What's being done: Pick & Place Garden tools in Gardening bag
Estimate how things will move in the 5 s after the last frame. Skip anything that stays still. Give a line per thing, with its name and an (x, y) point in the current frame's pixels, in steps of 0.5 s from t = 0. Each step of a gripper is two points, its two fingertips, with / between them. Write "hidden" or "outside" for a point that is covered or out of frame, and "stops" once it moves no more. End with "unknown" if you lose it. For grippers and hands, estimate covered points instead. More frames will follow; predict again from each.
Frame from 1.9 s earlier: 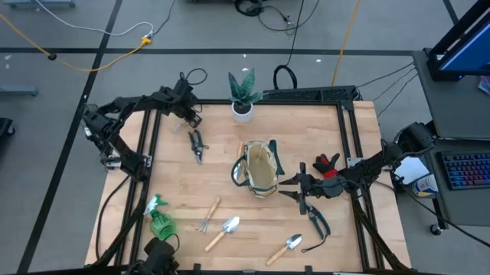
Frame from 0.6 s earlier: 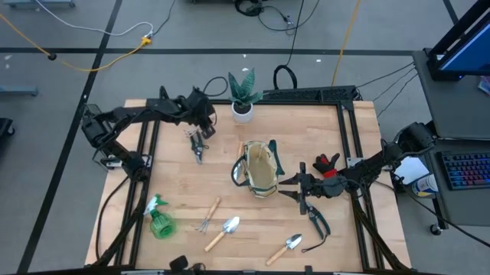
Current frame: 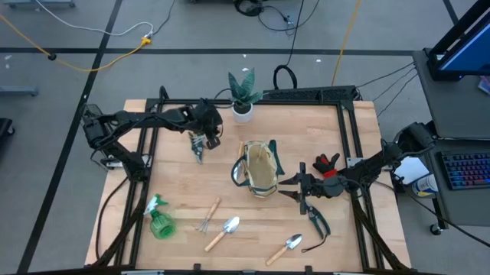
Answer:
wooden-handled hand fork: (204, 134) (211, 138) (217, 141) (223, 140) (232, 143) (234, 148) (235, 153) (237, 158) (239, 162) (243, 165) (250, 168)
robot's left gripper: (219, 129)/(220, 132) (229, 136)/(230, 139) (233, 134)/(234, 137) (235, 133)/(236, 137) (240, 137)/(240, 141) (241, 140)/(241, 144) (243, 148)/(242, 151) (244, 154)/(242, 157) (246, 159)/(244, 163) (253, 166)/(252, 170) (259, 168)/(257, 172)

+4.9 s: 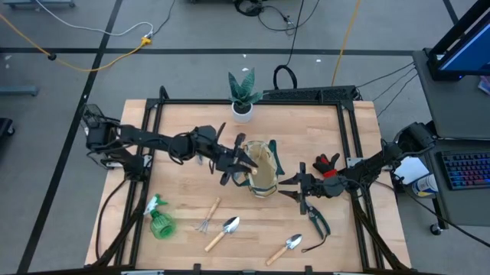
beige and green gardening bag: (260, 168) (260, 168) (257, 166) (254, 163) stops
robot's left gripper: (257, 168)/(256, 172) (267, 170)/(265, 174) (262, 173)/(260, 176) (258, 172)/(256, 175) (256, 170)/(253, 174) (257, 167)/(253, 173) (258, 167)/(254, 173) (261, 165)/(258, 171) (263, 160)/(260, 167) (255, 154)/(253, 163) (245, 144)/(245, 152)

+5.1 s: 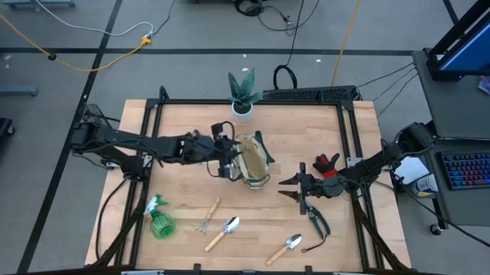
wooden-handled hand rake: (209, 215) (209, 215) (209, 215) (209, 215) (209, 215) (209, 215) (209, 215) (209, 215) (209, 214) (207, 209) (207, 199)
robot's left gripper: (242, 143)/(243, 151) (231, 142)/(234, 150) (218, 144)/(221, 151) (211, 152)/(215, 158) (211, 163)/(214, 169) (210, 182)/(213, 187) (212, 198)/(215, 204) (214, 201)/(217, 207) (216, 204)/(219, 209) (218, 203)/(218, 205) (223, 195)/(223, 198)
robot's right gripper: (278, 191)/(279, 184) (279, 178)/(281, 171) (279, 170)/(282, 164) (280, 170)/(283, 164) (280, 170)/(282, 165) (280, 170)/(282, 165) (280, 170)/(282, 165) (280, 170)/(282, 165) (280, 170)/(282, 165) (279, 174)/(281, 168) (279, 176)/(281, 169)

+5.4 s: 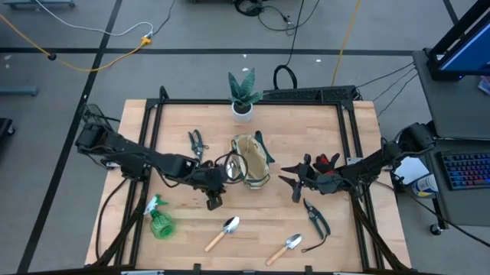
wooden-handled hand rake: (208, 190) (221, 182) (233, 173) (241, 166) (245, 164) stops
robot's left gripper: (225, 188)/(226, 191) (240, 182)/(240, 185) (249, 174)/(248, 178) (251, 161)/(249, 164) (252, 161)/(250, 164) (257, 163)/(254, 166) (257, 165)/(254, 168) (254, 163)/(252, 166) (252, 168)/(250, 171) (252, 170)/(250, 173) (254, 170)/(249, 175)

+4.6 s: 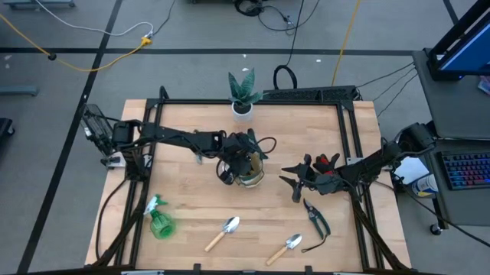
robot's left gripper: (253, 170)/(250, 174) (254, 169)/(250, 175) (256, 169)/(252, 175) (259, 166)/(254, 172) (258, 158)/(255, 166) (246, 149)/(245, 157) (235, 150)/(234, 159) (231, 141)/(231, 149) stops
robot's right gripper: (279, 176)/(281, 170) (279, 176)/(281, 170) (279, 176)/(281, 170) (279, 193)/(278, 186) (279, 200)/(277, 192) (274, 200)/(272, 192) (277, 200)/(276, 193) (281, 200)/(280, 194) (302, 203)/(306, 198) (312, 211)/(316, 207) (323, 220)/(328, 218)

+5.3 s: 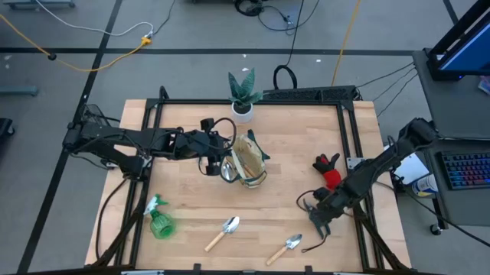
green pruning shears with strap: (317, 218) (317, 218) (313, 216) (309, 214) (302, 208) (291, 201) (279, 190) (273, 175) (273, 160) (265, 154) (258, 149)
robot's right gripper: (323, 224)/(328, 221) (323, 222)/(327, 220) (323, 221)/(324, 220) (318, 220)/(320, 219) (309, 211)/(310, 210) (294, 202)/(295, 200) (282, 191)/(282, 189) (274, 174)/(274, 171) (273, 158)/(273, 155) (271, 146)/(272, 144) (260, 143)/(260, 140)

